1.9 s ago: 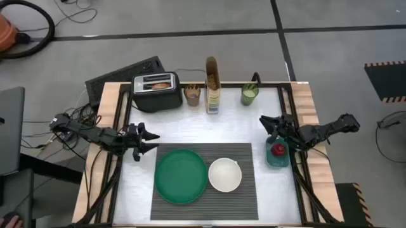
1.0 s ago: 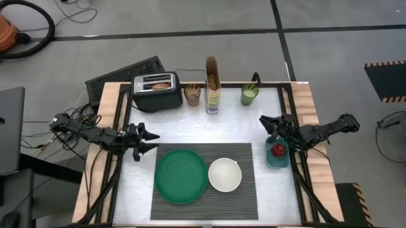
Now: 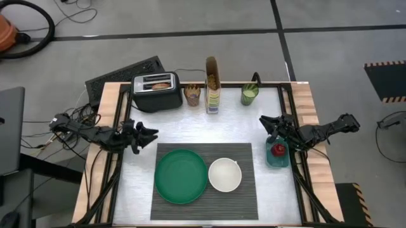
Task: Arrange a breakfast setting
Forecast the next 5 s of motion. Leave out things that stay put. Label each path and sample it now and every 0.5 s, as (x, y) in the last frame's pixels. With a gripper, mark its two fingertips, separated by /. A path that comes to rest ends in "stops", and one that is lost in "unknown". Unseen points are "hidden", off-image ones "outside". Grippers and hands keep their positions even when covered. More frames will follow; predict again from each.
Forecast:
robot's left gripper: (158, 132)/(157, 137) (159, 125)/(151, 133) (186, 121)/(181, 135) (201, 176)/(202, 191) (197, 187)/(197, 202) (195, 181)/(195, 196) (189, 153)/(190, 171) (183, 148)/(193, 163) (211, 125)/(226, 133) (211, 118)/(226, 123) (210, 105)/(224, 109)
robot's right gripper: (259, 119)/(261, 116) (259, 119)/(261, 116) (261, 119)/(261, 117) (282, 129)/(277, 127) (270, 133)/(267, 130) (270, 134)/(267, 131) (271, 133)/(267, 129) (271, 135)/(266, 131) (269, 138)/(265, 134) stops

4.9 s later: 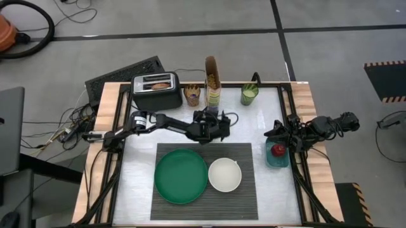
cereal box: (213, 87) (213, 87) (213, 86) (213, 85) (214, 87) (215, 90) (219, 95) (228, 112) (214, 137) (202, 153) (194, 160)
golden cereal pieces: (212, 82) (212, 82) (212, 81) (213, 81) (214, 84) (216, 88) (220, 94) (228, 112) (218, 134) hidden hidden
robot's left gripper: (209, 106)/(224, 110) (211, 105)/(225, 109) (207, 107)/(222, 111) (207, 100)/(221, 104) (209, 103)/(216, 104) (211, 109)/(217, 111) (210, 109)/(216, 111) (206, 121)/(211, 128) (188, 139)/(190, 147) (177, 151)/(177, 158) (170, 153)/(169, 160)
robot's right gripper: (268, 139)/(264, 135) (267, 139)/(264, 135) (266, 138)/(263, 134) (266, 136)/(263, 132) (265, 134)/(263, 131) (265, 135)/(263, 131) (263, 136)/(261, 132) (262, 137)/(261, 133) (261, 135)/(261, 132) stops

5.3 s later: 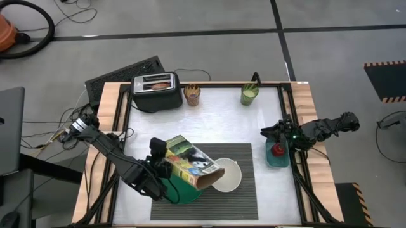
cereal box: (192, 161) (192, 159) (192, 155) (192, 151) (194, 148) (196, 147) (196, 148) (196, 148) (197, 149) (198, 151) (198, 153)
robot's left gripper: (168, 150)/(166, 156) (170, 146)/(167, 152) (172, 139)/(170, 144) (175, 134)/(172, 139) (180, 130)/(177, 135) (183, 129)/(179, 133) (185, 129)/(180, 133) (186, 129)/(182, 132) (189, 129)/(185, 131) (192, 128)/(187, 130) (186, 133)/(182, 136)

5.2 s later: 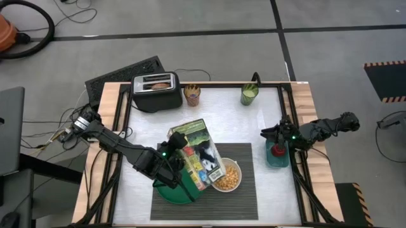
cereal box: (198, 154) (201, 154) (203, 142) (198, 120) (190, 99) (216, 94) (216, 87) (213, 86) (216, 88) (215, 85) (215, 84)
robot's left gripper: (185, 135)/(181, 138) (182, 138)/(179, 143) (180, 141)/(183, 148) (184, 130)/(191, 136) (192, 117)/(200, 120) (214, 111)/(221, 114) (216, 104)/(222, 105) (213, 100)/(219, 101) (216, 105)/(222, 106) (212, 99)/(218, 100) (210, 100)/(215, 101)

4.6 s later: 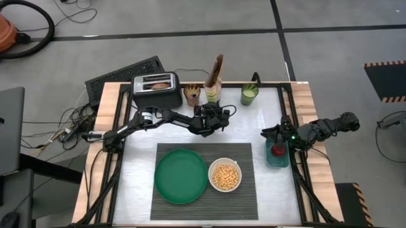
cereal box: (214, 84) (215, 85) (217, 87) (219, 90) (218, 91) (218, 91) (218, 91) (218, 91) (215, 91) (215, 91) (211, 88)
robot's left gripper: (210, 100)/(216, 100) (209, 101)/(216, 102) (208, 102)/(219, 105) (210, 108)/(221, 113) (210, 113)/(221, 117) (210, 121)/(221, 127) (205, 127)/(214, 136) (194, 121)/(206, 131) (180, 112)/(193, 121) (177, 110)/(190, 119) (177, 107)/(190, 116)
robot's right gripper: (261, 134)/(262, 131) (261, 134)/(262, 131) (261, 134)/(262, 130) (261, 135)/(262, 130) (261, 135)/(263, 131) (256, 129)/(259, 123) (243, 125)/(245, 122) (226, 122)/(227, 121) (216, 123)/(216, 122) (218, 111)/(219, 111) (217, 100)/(217, 100)

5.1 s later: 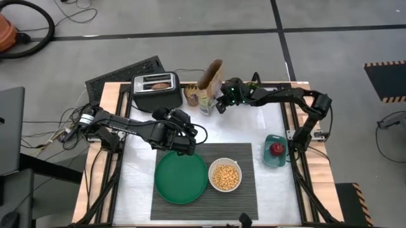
robot's left gripper: (177, 107)/(190, 116) (177, 107)/(191, 116) (183, 105)/(196, 114) (185, 105)/(199, 114) (187, 102)/(197, 115) (192, 90)/(195, 105) (197, 85)/(198, 98) (195, 86)/(196, 99) (194, 89)/(195, 99) (193, 91)/(194, 96) (193, 93)/(194, 95)
robot's right gripper: (216, 100)/(217, 99) (223, 92)/(223, 91) (220, 83)/(220, 82) (218, 79)/(219, 79) (244, 73)/(246, 71) (256, 89)/(261, 83) (259, 90)/(264, 84) stops

